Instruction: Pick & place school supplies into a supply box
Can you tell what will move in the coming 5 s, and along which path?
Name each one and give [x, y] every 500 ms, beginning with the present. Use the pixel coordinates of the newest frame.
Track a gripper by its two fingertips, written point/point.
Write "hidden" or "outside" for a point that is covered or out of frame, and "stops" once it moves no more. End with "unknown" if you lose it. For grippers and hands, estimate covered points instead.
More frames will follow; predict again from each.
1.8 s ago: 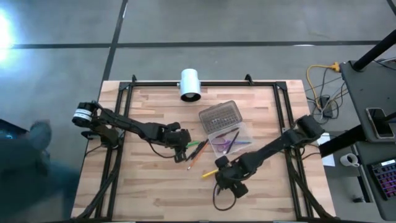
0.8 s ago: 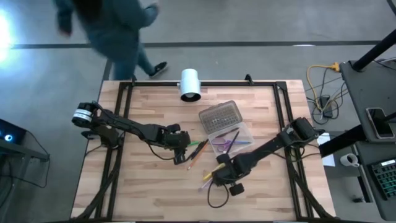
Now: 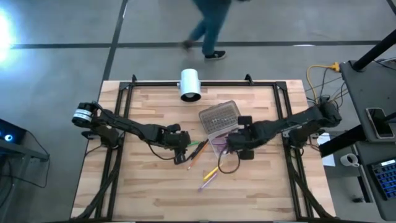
black pencil: [227, 147] [227, 142] [227, 137] [229, 135] stops
green pen: [189, 145] [189, 145] [189, 145] [190, 145] [190, 144] [191, 144] [203, 139] [222, 140] [231, 139] stops
robot's left gripper: [186, 144]/[187, 150] [186, 144]/[188, 150] [186, 144]/[188, 149] [185, 141]/[187, 147] [184, 144]/[185, 149] [185, 145]/[185, 147] [193, 142]/[193, 143] [221, 138]/[222, 139] [228, 133]/[229, 138] [213, 132]/[214, 139] [187, 134]/[190, 139]
robot's right gripper: [240, 137]/[240, 136] [230, 136]/[230, 135] [231, 134]/[231, 133] [231, 135]/[230, 128] [230, 133]/[229, 124] [231, 133]/[231, 124] [233, 127]/[235, 118] [239, 122]/[242, 114] [248, 126]/[251, 117] [247, 139]/[247, 130] [237, 165]/[234, 156]

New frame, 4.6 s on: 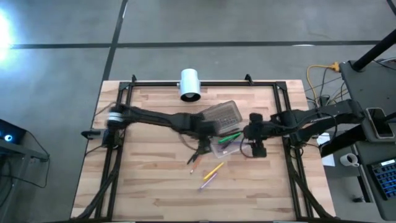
yellow pen: [213, 171] [213, 171] [213, 171] [213, 171] [213, 171] [213, 171] [209, 166] [217, 137] [231, 144] [234, 147] [235, 148]
robot's left gripper: [207, 133]/[209, 140] [183, 133]/[186, 139] [178, 135]/[181, 140] [178, 135]/[180, 141] [178, 136]/[180, 141] [178, 136]/[180, 142] [178, 136]/[180, 142] [178, 136]/[180, 142] [178, 136]/[180, 141] [183, 140]/[187, 145] [194, 146]/[197, 151]
robot's right gripper: [246, 144]/[245, 135] [235, 167]/[232, 159] [222, 174]/[220, 168] [219, 172]/[217, 166] [218, 169]/[215, 165] [217, 172]/[215, 168] [213, 165]/[213, 165] [221, 138]/[221, 138] [238, 145]/[238, 144] [239, 145]/[237, 139] [244, 141]/[243, 133]

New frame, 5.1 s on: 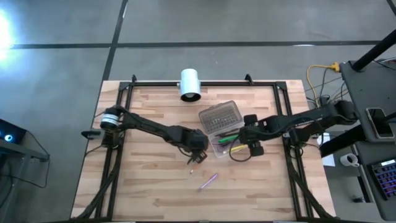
thick black pen: [196, 153] [195, 153] [195, 153] [192, 151] [196, 146] [215, 135] [232, 131] [229, 132] stops
robot's left gripper: [195, 146]/[199, 151] [195, 143]/[198, 146] [195, 147]/[198, 150] [192, 149]/[194, 151] [195, 146]/[195, 146] [220, 137]/[221, 138] [232, 134]/[232, 134] [230, 129]/[231, 136] [202, 133]/[205, 139] [176, 130]/[179, 135] [172, 130]/[174, 135]
robot's right gripper: [246, 141]/[244, 133] [245, 142]/[244, 134] [245, 142]/[243, 134] [244, 142]/[243, 134] [240, 133]/[241, 125] [242, 121]/[246, 113] [246, 119]/[250, 112] [248, 122]/[251, 114] [239, 155]/[236, 146] [221, 173]/[218, 164] [215, 183]/[211, 175]

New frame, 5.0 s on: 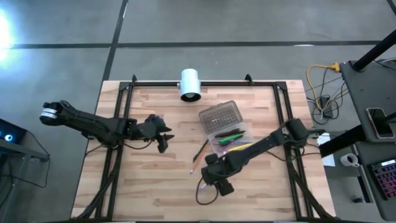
light purple pen: [209, 181] [209, 181] [209, 181] [210, 184] [212, 177] [221, 148] [226, 141] [228, 143] stops
robot's left gripper: [172, 130]/[174, 135] [172, 130]/[174, 135] [172, 132]/[174, 137] [172, 135]/[174, 139] [172, 135]/[174, 140] [171, 143]/[173, 148] [173, 140]/[175, 145] [187, 138]/[191, 142] [197, 144]/[201, 148] [197, 146]/[201, 150] [195, 148]/[195, 149]
robot's right gripper: [215, 183]/[211, 175] [213, 187]/[210, 179] [211, 180]/[210, 178] [212, 180]/[212, 180] [218, 172]/[218, 172] [230, 141]/[230, 141] [235, 143]/[234, 142] [235, 142]/[233, 135] [242, 140]/[242, 131] [243, 142]/[242, 133] [236, 142]/[236, 133]

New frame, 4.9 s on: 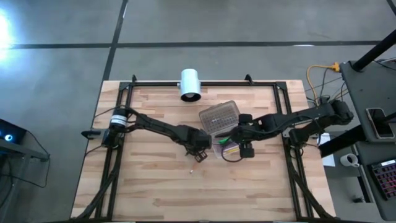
green pen: [230, 138] [234, 137] [235, 136] [230, 138] [224, 140] [223, 140] [223, 140] [222, 140] [224, 140] stops
slim black pen: [196, 146] [202, 144] [223, 136] [226, 139] [228, 141] [230, 143] [230, 143] [230, 143] [233, 143] stops
orange pencil: [200, 159] [200, 159] [200, 159] [198, 159] [196, 160] [196, 160] [196, 160] [196, 160] [198, 154] [200, 148] [211, 144]
robot's left gripper: [194, 147]/[195, 149] [202, 148]/[202, 148] [223, 137]/[223, 137] [226, 137]/[226, 137] [218, 137]/[218, 138] [220, 134]/[222, 139] [199, 150]/[203, 155] [193, 161]/[197, 165] [192, 161]/[193, 162] [186, 155]/[186, 155] [213, 136]/[213, 136]
robot's right gripper: [237, 143]/[237, 134] [240, 140]/[241, 131] [249, 131]/[253, 122] [253, 129]/[256, 120] [252, 129]/[256, 120] [251, 130]/[255, 121] [251, 130]/[254, 121] [249, 130]/[252, 122] [247, 131]/[250, 122] [247, 130]/[251, 122] [248, 125]/[252, 117]

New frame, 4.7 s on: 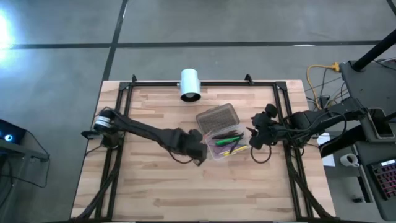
orange pencil: [201, 146] [218, 143] [232, 141] [232, 141] [234, 143] [232, 146] [232, 146] stops
robot's left gripper: [193, 147]/[193, 147] [223, 138]/[223, 138] [221, 147]/[221, 147] [223, 141]/[225, 145] [220, 142]/[223, 147] [199, 136]/[202, 141] [182, 133]/[185, 136] [180, 133]/[184, 137] [180, 134]/[184, 137] [183, 135]/[186, 138] [186, 140]/[188, 145]
robot's right gripper: [247, 127]/[251, 119] [250, 122]/[254, 115] [253, 120]/[257, 113] [253, 121]/[257, 114] [251, 134]/[254, 126] [241, 145]/[242, 138] [240, 148]/[238, 143] [239, 146]/[238, 143] [232, 140]/[232, 140] [234, 131]/[235, 129] [253, 114]/[254, 112]

